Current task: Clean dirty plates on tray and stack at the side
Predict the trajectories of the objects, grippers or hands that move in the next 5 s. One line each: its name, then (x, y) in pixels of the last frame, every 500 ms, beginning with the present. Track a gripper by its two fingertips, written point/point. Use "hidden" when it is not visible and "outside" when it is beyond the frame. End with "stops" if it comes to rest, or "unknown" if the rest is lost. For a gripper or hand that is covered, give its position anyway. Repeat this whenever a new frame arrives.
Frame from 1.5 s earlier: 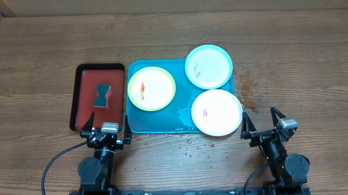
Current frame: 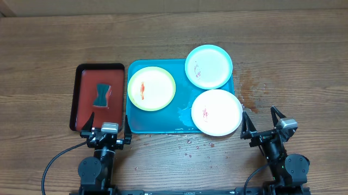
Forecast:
robot's left gripper: (95, 113)/(125, 117) (95, 113)/(125, 117) (96, 113)/(127, 118) (85, 108)/(121, 112) (88, 72)/(124, 76) (94, 74)/(128, 77) (97, 74)/(130, 78) (94, 72)/(127, 75) (88, 77)/(119, 75) (89, 76)/(117, 74) (86, 79)/(112, 77)
robot's right gripper: (245, 112)/(271, 108) (247, 111)/(274, 108) (248, 111)/(275, 108) (256, 102)/(286, 98) (255, 80)/(284, 77) (231, 79)/(254, 75) (220, 80)/(239, 79) (190, 76)/(213, 77) (170, 80)/(188, 80) (173, 84)/(181, 85) (173, 88)/(174, 88)

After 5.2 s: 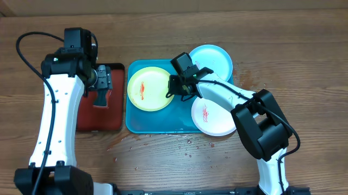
green and pink sponge: (102, 95) (102, 95) (102, 95) (102, 91) (113, 85) (137, 79) (138, 91) (142, 95) (140, 95) (138, 94) (145, 96)
robot's left gripper: (84, 84)/(107, 82) (94, 90)/(105, 91) (96, 97)/(106, 97) (102, 98)/(102, 98) (106, 76)/(106, 76) (141, 82)/(141, 82) (137, 88)/(138, 88) (153, 98)/(153, 98) (153, 81)/(153, 81) (135, 94)/(135, 94) (149, 102)/(149, 102)

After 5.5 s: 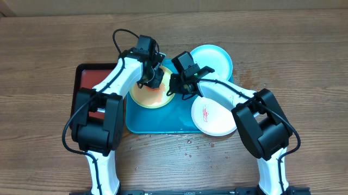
green and pink sponge: (154, 83) (138, 75) (127, 59) (121, 56) stops
yellow-green plate: (152, 87) (151, 88) (151, 88) (154, 87) (161, 82) (162, 80) (165, 72) (168, 70) (166, 72) (167, 79) (180, 72)
robot's left gripper: (151, 81)/(151, 81) (135, 88)/(135, 88) (120, 53)/(120, 53) (119, 52)/(119, 52) (123, 53)/(123, 53) stops
robot's right gripper: (175, 87)/(175, 87) (174, 88)/(174, 88) (174, 88)/(174, 88) (174, 89)/(174, 89) (187, 84)/(187, 84) (185, 81)/(185, 81) (188, 77)/(188, 77) (190, 75)/(190, 75) (187, 78)/(187, 78) (187, 83)/(187, 83) (205, 77)/(205, 77)

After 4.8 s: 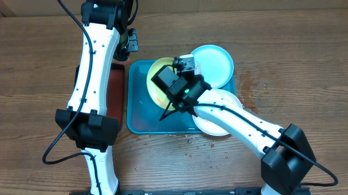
yellow-green plate: (167, 84) (199, 53) (183, 67) (191, 76) (242, 61) (269, 77) (265, 83) stops
white plate: (217, 113) (217, 113) (217, 113) (217, 113) (217, 113) (217, 113) (217, 113) (217, 113) (218, 114) (218, 115) (200, 110)
robot's right gripper: (193, 82)/(193, 82) (219, 64)/(219, 64) (205, 75)/(205, 75) (206, 74)/(206, 74) (281, 71)/(281, 71) (284, 97)/(284, 97) (280, 95)/(284, 100) (267, 76)/(273, 81) (242, 108)/(250, 111) (241, 117)/(241, 117) (232, 118)/(232, 118)

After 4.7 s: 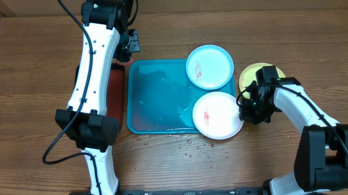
green and pink sponge: (125, 58) (125, 58) (125, 58) (125, 58) (126, 61) (135, 66) (146, 73) (147, 75) (152, 81) (153, 87) (152, 92)
white plate: (218, 115) (189, 107) (164, 100) (161, 97) stops
robot's left gripper: (127, 55)/(127, 55) (127, 56)/(127, 56) (127, 56)/(127, 56) (127, 56)/(127, 56) (128, 57)/(128, 57) (135, 67)/(135, 67) (149, 70)/(150, 70) (147, 72)/(147, 72) (154, 77)/(154, 77) (154, 84)/(154, 84) (152, 90)/(153, 90)
robot's right gripper: (241, 120)/(241, 120) (217, 110)/(217, 110) (187, 105)/(187, 105) (181, 102)/(185, 103) (178, 103)/(185, 103) (184, 99)/(191, 100) (184, 99)/(192, 100) (183, 96)/(190, 96) (182, 95)/(188, 96) (182, 97)/(185, 98) (183, 100)/(183, 100)

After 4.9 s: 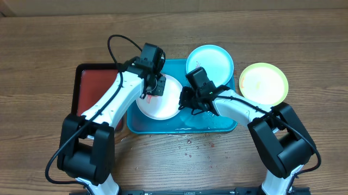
green and pink sponge: (152, 91) (151, 97) (151, 102) hidden (151, 99) (148, 101) (148, 105) (147, 107) (145, 106) (144, 104) (163, 101)
robot's left gripper: (154, 88)/(154, 88) (145, 96)/(145, 96) (153, 93)/(153, 93) (147, 87)/(147, 87) (163, 94)/(163, 94) (144, 92)/(144, 92) (165, 99)/(165, 99) (145, 99)/(146, 99) (164, 96)/(164, 96) (141, 100)/(142, 100) (166, 95)/(166, 95)

